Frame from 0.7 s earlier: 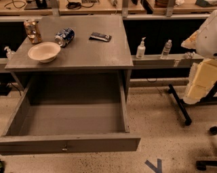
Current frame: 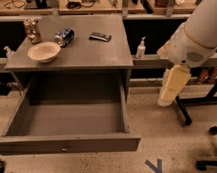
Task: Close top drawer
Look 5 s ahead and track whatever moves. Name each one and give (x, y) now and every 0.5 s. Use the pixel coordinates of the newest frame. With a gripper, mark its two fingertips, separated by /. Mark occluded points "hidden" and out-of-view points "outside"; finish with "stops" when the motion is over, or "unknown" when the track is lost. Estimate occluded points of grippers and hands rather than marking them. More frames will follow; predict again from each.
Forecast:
grey top drawer: (71, 113) (71, 113) (71, 113) (71, 113) (71, 113) (71, 113) (71, 113) (71, 111) (71, 105) (72, 100) (72, 98)
robot gripper: (163, 104)/(158, 52) (148, 112)/(144, 60) (134, 119)/(130, 68) (122, 128)/(118, 76) (115, 138)/(110, 86) (107, 149)/(100, 99) (98, 152)/(92, 107) (93, 147)/(89, 107) (92, 133)/(89, 99) (92, 122)/(88, 93) (90, 116)/(86, 82)

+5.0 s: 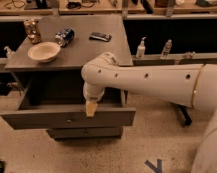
grey top drawer: (72, 98) (72, 97) (72, 96) (72, 96) (72, 96) (72, 96) (73, 94) (73, 92) (74, 89) (74, 86) (75, 84)
robot gripper: (90, 116)/(86, 82) (89, 112)/(87, 79) (91, 117)/(89, 85) (91, 125)/(90, 99) (88, 130)/(88, 124) (84, 135)/(84, 133) (79, 132)/(79, 130) (76, 125)/(76, 122) (77, 115)/(77, 113) (80, 108)/(80, 106) (83, 105)/(82, 103)

